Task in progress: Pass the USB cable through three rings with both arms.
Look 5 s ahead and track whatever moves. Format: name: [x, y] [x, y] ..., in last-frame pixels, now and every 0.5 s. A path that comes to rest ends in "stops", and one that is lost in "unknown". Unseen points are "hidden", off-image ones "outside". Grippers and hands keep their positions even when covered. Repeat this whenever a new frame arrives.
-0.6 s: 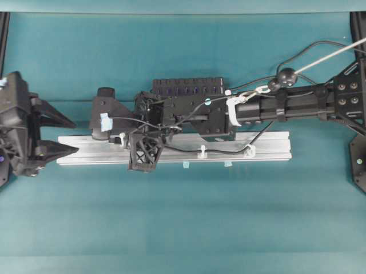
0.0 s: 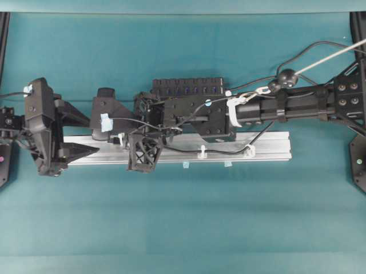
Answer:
black USB cable: [232, 153] [232, 153] [232, 153] [232, 154] [232, 154] [231, 153] [228, 155] [224, 157] [217, 154] [214, 153] [214, 153]
robot's left gripper: [91, 138] [99, 140] [110, 143] [115, 142] [115, 142] [114, 142] [109, 142] [96, 138] [82, 135] [83, 134] [84, 133]
robot's right gripper: [129, 142] [128, 141] [129, 141] [129, 141] [130, 142] [130, 142] [137, 141] [155, 136] [169, 134] [180, 127] [208, 134]

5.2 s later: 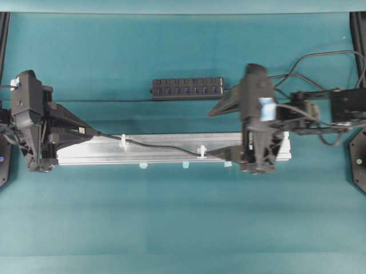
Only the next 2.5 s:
robot's right gripper: [220, 134] [230, 134] stops

